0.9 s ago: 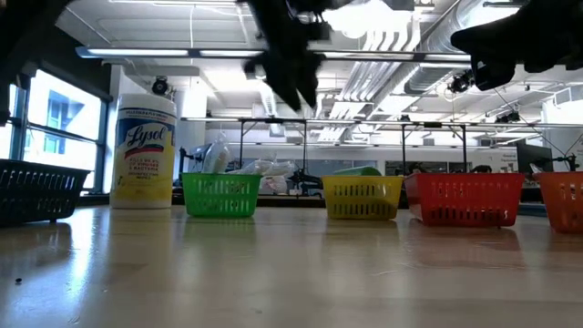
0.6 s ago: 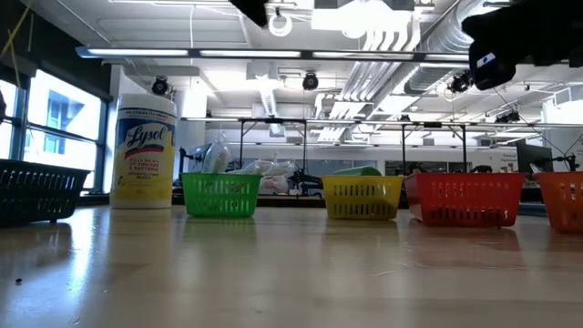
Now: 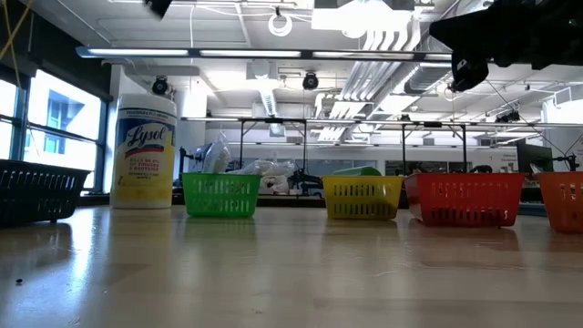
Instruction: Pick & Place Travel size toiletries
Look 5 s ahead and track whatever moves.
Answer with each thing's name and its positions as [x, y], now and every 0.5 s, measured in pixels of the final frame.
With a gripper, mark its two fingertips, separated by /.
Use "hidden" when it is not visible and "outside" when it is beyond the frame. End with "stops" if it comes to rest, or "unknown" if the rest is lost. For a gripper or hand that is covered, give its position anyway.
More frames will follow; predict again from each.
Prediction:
robot's left gripper: outside [175, 37]/[175, 37] [160, 63]/[160, 63] [152, 68]/[152, 68] [149, 78]/[149, 78] [147, 83]/[147, 83] stops
robot's right gripper: [430, 30]/[430, 30] [440, 41]/[439, 41] [443, 52]/[443, 52] [464, 54]/[464, 54] [456, 79]/[456, 79] [452, 84]/[452, 84] stops

